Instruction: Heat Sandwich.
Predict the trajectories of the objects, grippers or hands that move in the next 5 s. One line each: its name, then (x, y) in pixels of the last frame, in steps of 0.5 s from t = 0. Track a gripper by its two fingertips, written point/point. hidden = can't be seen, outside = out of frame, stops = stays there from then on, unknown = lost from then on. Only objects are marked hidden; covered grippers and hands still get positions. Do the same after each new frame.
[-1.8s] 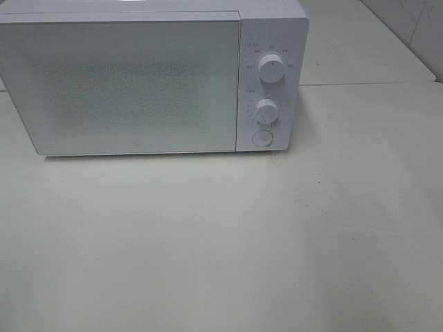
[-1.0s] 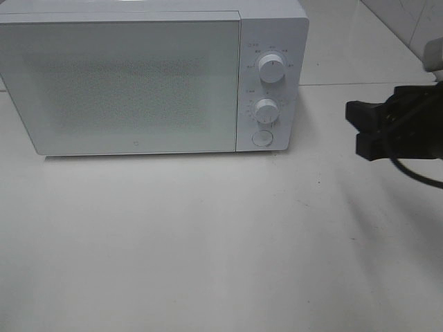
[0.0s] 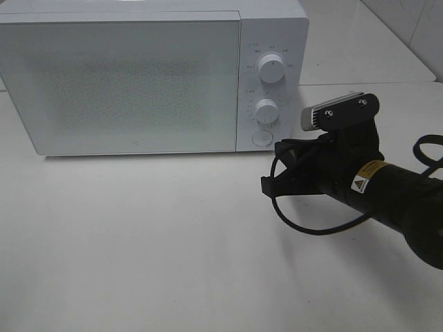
white microwave door: (126, 86) (126, 86) (126, 86) (126, 86) (126, 86) (126, 86) (126, 86) (126, 86) (126, 86) (115, 98) (87, 128)
black robot gripper: (276, 151)/(276, 144) (262, 146)/(262, 140) (258, 142)/(259, 137) (260, 142)/(262, 137) stops

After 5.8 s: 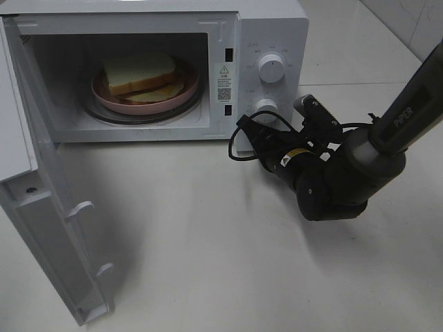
black robot gripper: (261, 139)/(263, 135) (259, 136)/(261, 131) (258, 132)/(260, 127) (264, 132)/(266, 127) (284, 139)/(286, 133) (291, 139)/(298, 125) (290, 134)/(305, 107) (289, 129)/(313, 89) (306, 149)/(321, 97) (316, 164)/(322, 103) (284, 166)/(289, 107)

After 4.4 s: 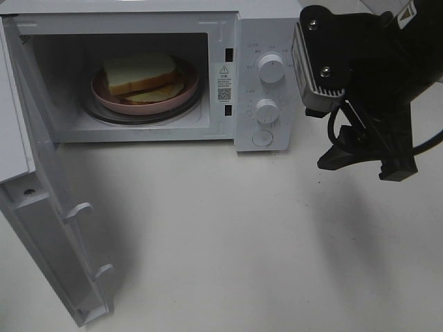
black robot gripper: (319, 165)/(327, 104) (290, 166)/(296, 106) (258, 168)/(262, 110) (219, 166)/(222, 111) (194, 155)/(196, 105) (171, 144)/(172, 99) (157, 131)/(158, 90) (156, 122)/(158, 83) (154, 117)/(159, 80) stops

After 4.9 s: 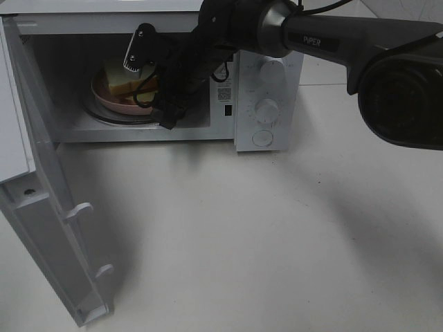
black robot gripper: (154, 115)/(161, 80) (154, 120)/(162, 86) (154, 121)/(162, 89) (155, 118)/(160, 97) (157, 114)/(159, 107) (159, 117)/(160, 109) (158, 119)/(160, 111) (156, 117)/(158, 110) (153, 114)/(155, 106) (150, 111)/(152, 103) (149, 115)/(151, 107)

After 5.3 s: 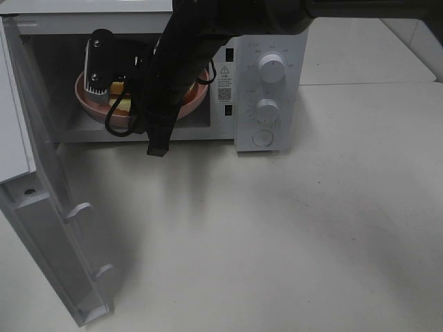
pink plate: (142, 92) (147, 109) (177, 115) (207, 139) (244, 162) (275, 178) (324, 167) (387, 146) (434, 161) (442, 182) (442, 194)
white bread sandwich: (141, 84) (146, 101) (174, 106) (203, 129) (238, 150) (267, 164) (316, 153) (385, 136) (434, 151) (442, 172) (442, 183)
black robot gripper: (150, 124)/(152, 116) (160, 142)/(161, 133) (198, 149)/(199, 138) (238, 173)/(239, 162) (286, 196)/(287, 184) (322, 212)/(323, 199) (355, 202)/(357, 190) (394, 181)/(397, 171) (420, 176)/(424, 168) (417, 186)/(420, 178) (406, 196)/(414, 191)

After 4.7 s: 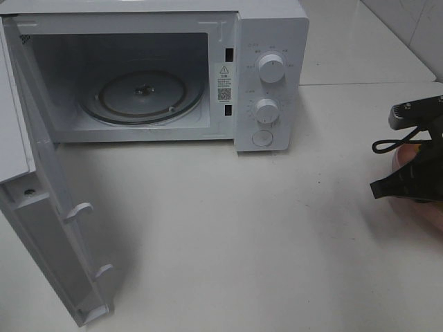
black robot gripper: (413, 190)/(416, 183) (402, 201)/(412, 196) (399, 182)/(417, 184) (410, 149)/(427, 166) (429, 124)/(435, 155) outside outside outside outside outside outside

